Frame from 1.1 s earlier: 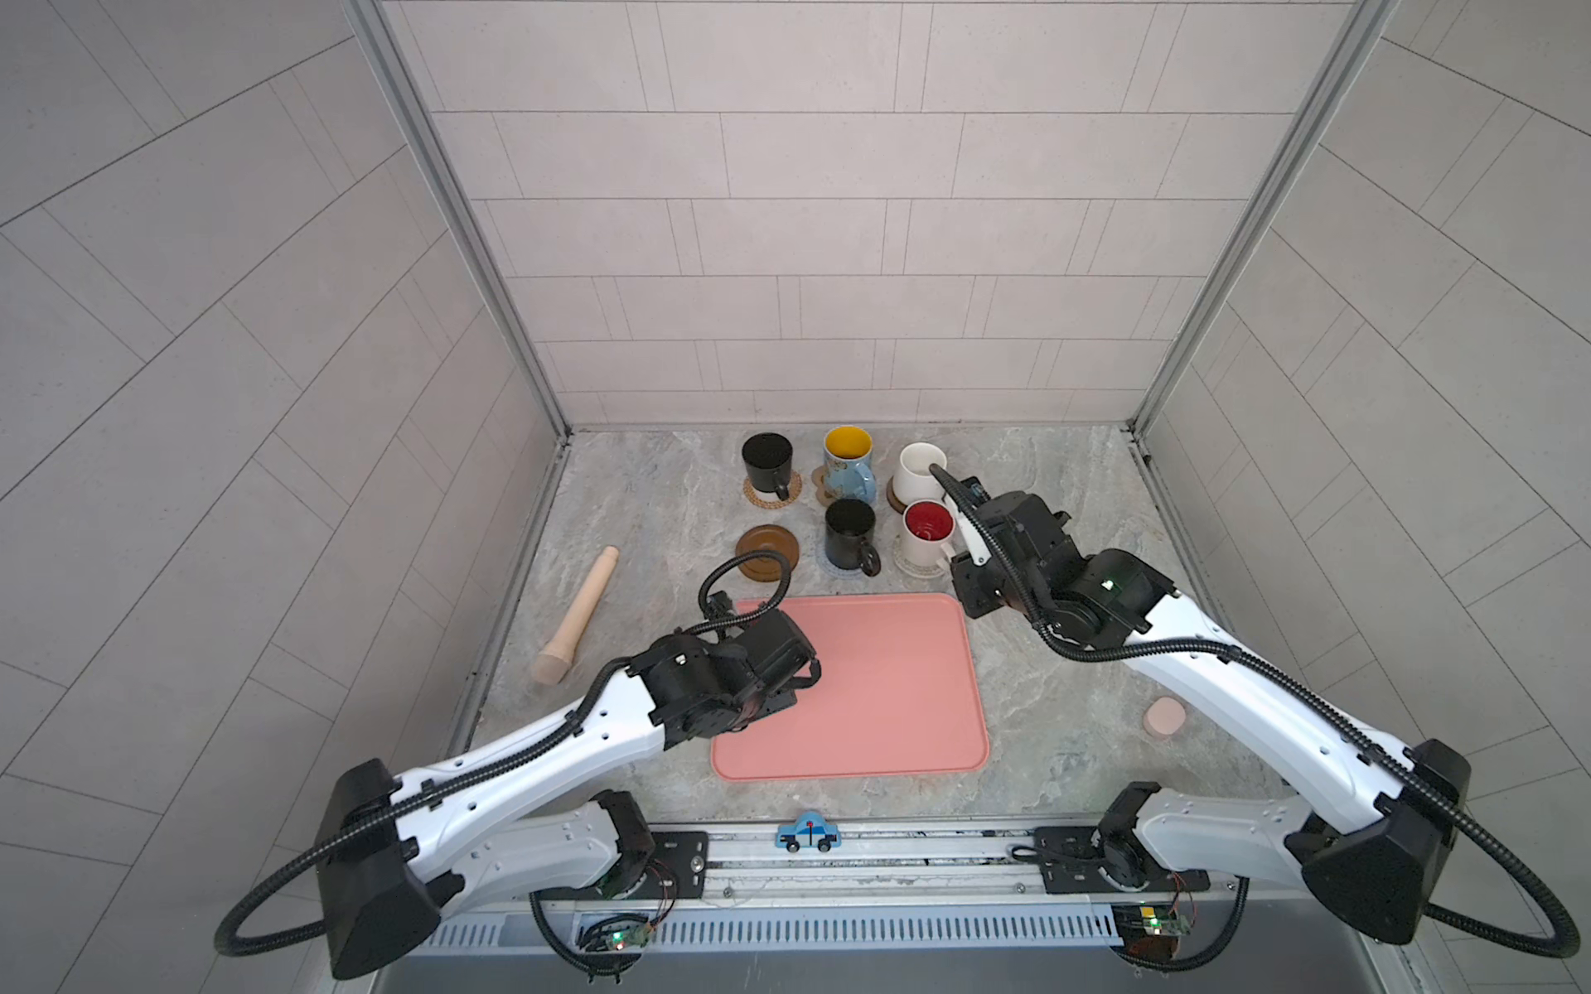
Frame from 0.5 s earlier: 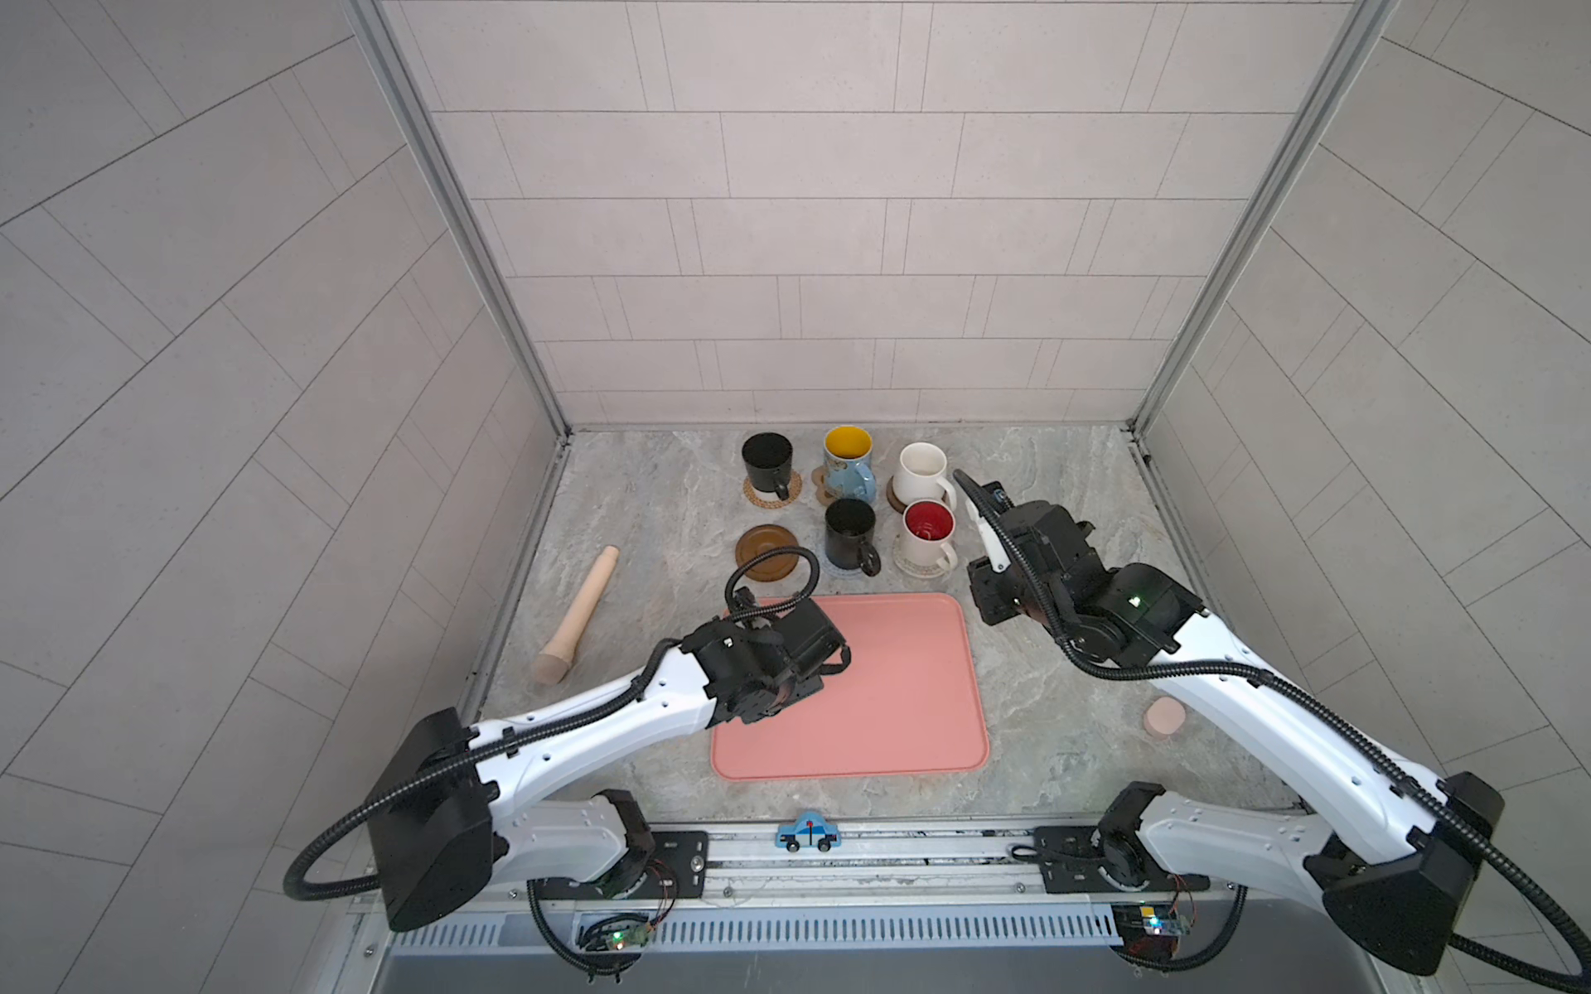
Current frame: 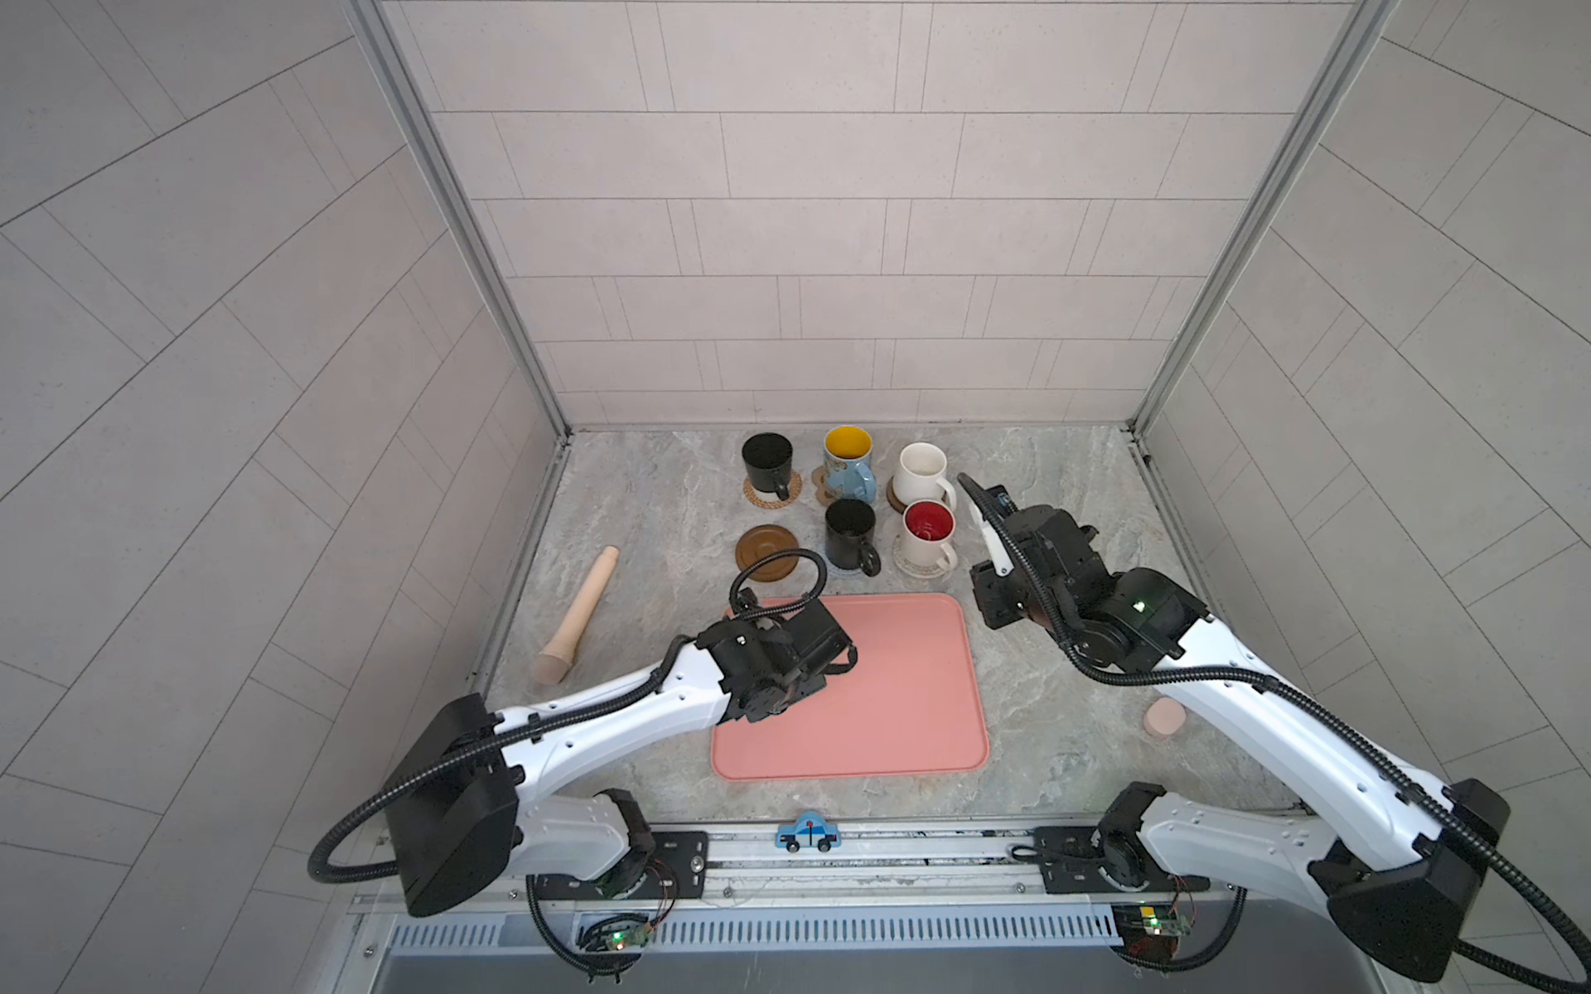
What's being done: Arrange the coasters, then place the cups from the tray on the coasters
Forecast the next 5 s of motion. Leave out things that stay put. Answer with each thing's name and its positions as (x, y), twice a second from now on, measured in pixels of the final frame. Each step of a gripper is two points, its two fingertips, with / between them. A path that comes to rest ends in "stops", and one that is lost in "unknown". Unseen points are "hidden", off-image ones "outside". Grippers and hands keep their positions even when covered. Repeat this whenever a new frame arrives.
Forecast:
left gripper: (795, 651)/(813, 673) (795, 651)/(811, 670) (794, 651)/(809, 666) (790, 634)/(805, 646) (781, 591)/(796, 602) (780, 552)/(794, 562) (781, 526)/(795, 536) stops
right gripper: (992, 606)/(1022, 579) (992, 607)/(1022, 580) (992, 608)/(1022, 581) (993, 609)/(1024, 582) (998, 611)/(1029, 583) (1004, 614)/(1036, 587) (1016, 621)/(1050, 595) (1028, 627)/(1063, 602) stops

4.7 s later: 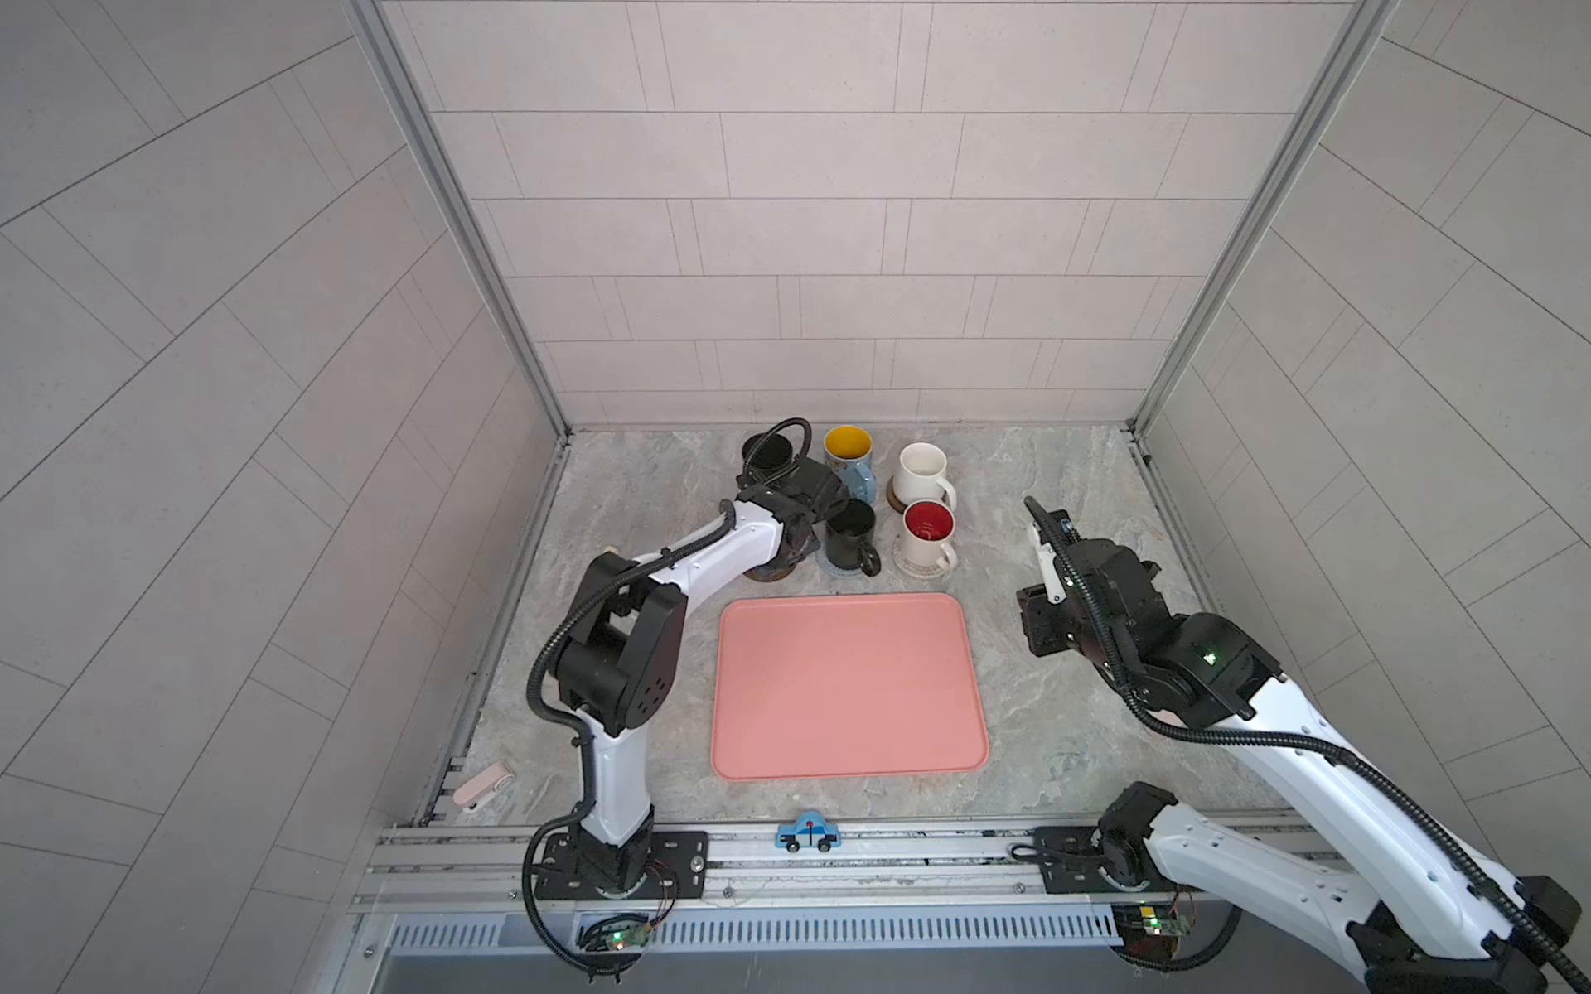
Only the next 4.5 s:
left gripper: (778, 519)/(793, 529) (778, 524)/(793, 534) (776, 523)/(795, 536) (771, 522)/(798, 540) (754, 533)/(786, 552) (681, 576)/(716, 587) (646, 591)/(683, 597) (651, 582)/(689, 587) stops
right gripper: (1034, 631)/(1069, 606) (1034, 631)/(1069, 606) (1037, 631)/(1072, 606) (1045, 631)/(1080, 606) (1044, 618)/(1084, 599) (1047, 602)/(1090, 594) (1048, 597)/(1093, 594) (1041, 589)/(1086, 589) stops

